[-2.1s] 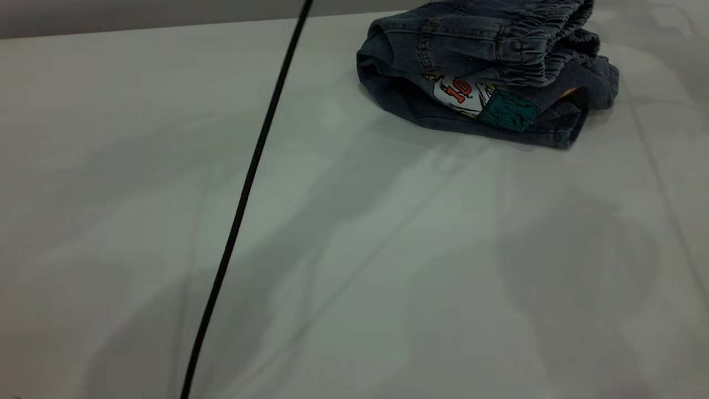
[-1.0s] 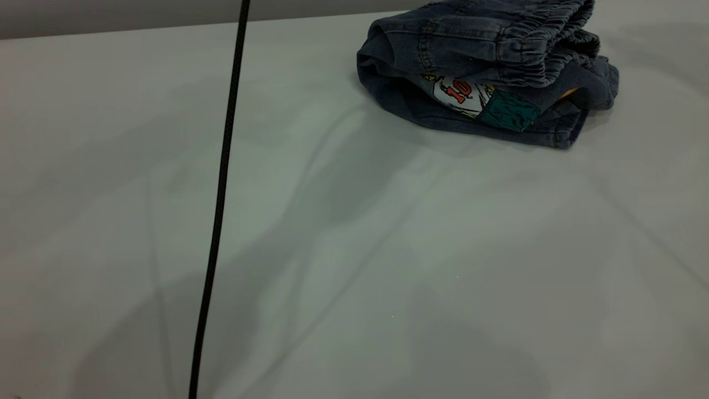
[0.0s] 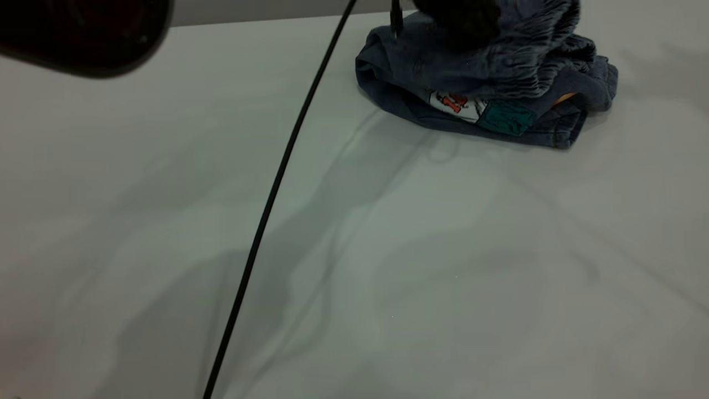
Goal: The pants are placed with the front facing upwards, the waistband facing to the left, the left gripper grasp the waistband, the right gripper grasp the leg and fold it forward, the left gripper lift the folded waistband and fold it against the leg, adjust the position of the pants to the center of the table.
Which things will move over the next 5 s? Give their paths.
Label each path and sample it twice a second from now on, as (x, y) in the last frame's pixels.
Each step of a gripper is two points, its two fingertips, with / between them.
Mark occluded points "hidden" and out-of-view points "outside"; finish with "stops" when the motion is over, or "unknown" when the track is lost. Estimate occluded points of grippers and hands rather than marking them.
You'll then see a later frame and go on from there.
folded blue denim pants: (486, 70) (485, 76) (477, 85) (474, 101) (479, 102) (479, 104) (483, 107) (494, 110) (505, 113) stops
robot's left gripper: (446, 38)/(474, 68) (445, 81)/(475, 105) (415, 121)/(452, 136) (467, 25)/(512, 32) (447, 14)/(476, 38) (471, 87)/(485, 115) (461, 105)/(487, 127) (457, 113)/(498, 120) (485, 95)/(528, 101) outside outside

